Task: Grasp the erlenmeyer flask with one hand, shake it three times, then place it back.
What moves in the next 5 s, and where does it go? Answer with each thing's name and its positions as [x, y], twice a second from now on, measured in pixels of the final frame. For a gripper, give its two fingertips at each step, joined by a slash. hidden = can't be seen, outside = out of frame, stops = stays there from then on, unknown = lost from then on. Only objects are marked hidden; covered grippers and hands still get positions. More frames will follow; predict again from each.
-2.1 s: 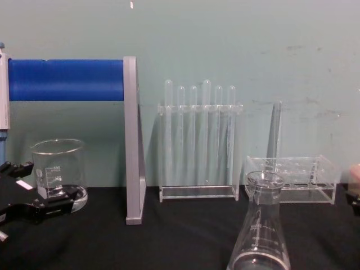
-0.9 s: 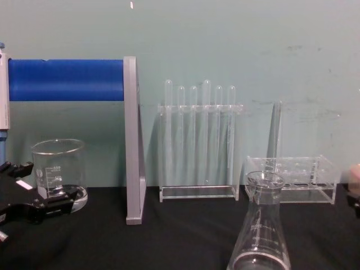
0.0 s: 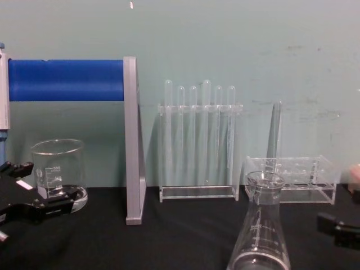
glass erlenmeyer flask: [261, 235] [261, 235] [261, 235] [261, 235] [261, 235] [261, 235] [261, 235] [264, 228] [271, 209] [281, 179] [271, 179]
robot's right gripper: [321, 217]/[357, 192] [285, 222]/[320, 196] [257, 213]/[293, 189] [239, 206]/[276, 184] [234, 202]/[272, 180] [234, 204]/[271, 182] [239, 199]/[265, 184] [245, 196]/[261, 186] [256, 152]/[274, 143] [268, 121]/[286, 113] [268, 123]/[287, 115]

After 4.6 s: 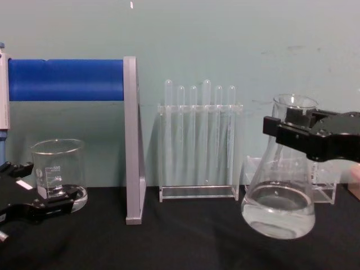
glass erlenmeyer flask: [283, 173] [268, 181] [254, 190] [239, 198] [260, 186] [282, 174] [303, 163] [287, 170] [271, 178] [255, 186] [224, 207]
robot's right gripper: [268, 121]/[286, 113] [268, 123]/[286, 116] [260, 128]/[278, 120] [222, 141]/[241, 130] [200, 151]/[220, 139] [241, 129]/[260, 120] [290, 114]/[309, 108] [318, 109]/[337, 104] [292, 114]/[311, 108] [239, 130]/[257, 122] [202, 148]/[222, 136]

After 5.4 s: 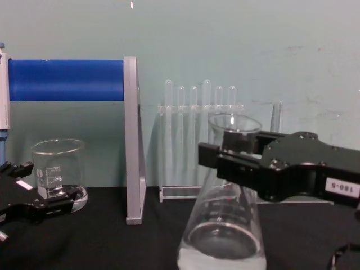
glass erlenmeyer flask: [225, 206] [265, 177] [310, 160] [331, 154] [303, 165] [275, 176] [247, 188] [222, 203] [230, 199] [268, 178] [311, 158]
robot's right gripper: [203, 148]/[222, 136] [250, 124]/[269, 116] [296, 113]/[316, 107] [319, 108]/[339, 103] [305, 112]/[324, 106] [265, 119]/[284, 113] [228, 131]/[248, 123] [202, 143]/[222, 133] [204, 142]/[224, 132] [255, 121]/[274, 114] [300, 111]/[319, 105]

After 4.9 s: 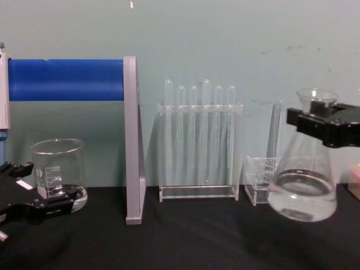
glass erlenmeyer flask: [305, 160] [331, 152] [327, 154] [299, 164] [286, 177] [280, 192] [276, 210] [273, 225] [270, 233] [269, 237] [269, 237]
robot's right gripper: [292, 112]/[311, 106] [320, 106]/[339, 101] [315, 108]/[334, 102] [284, 115]/[303, 109] [270, 121]/[289, 115] [264, 139]/[282, 132] [259, 164]/[278, 156] [256, 181]/[274, 173] [252, 194]/[270, 185] [250, 200]/[268, 191] [250, 202]/[268, 193]

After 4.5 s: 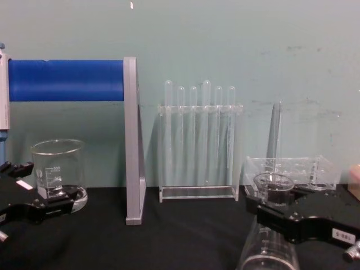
robot's right gripper: [250, 200]/[268, 191] [250, 202]/[268, 193] [244, 209]/[273, 193] [240, 211]/[279, 189] [258, 222]/[295, 196] [303, 244]/[336, 213] [341, 210]/outside [336, 184]/outside [327, 193]/outside stops

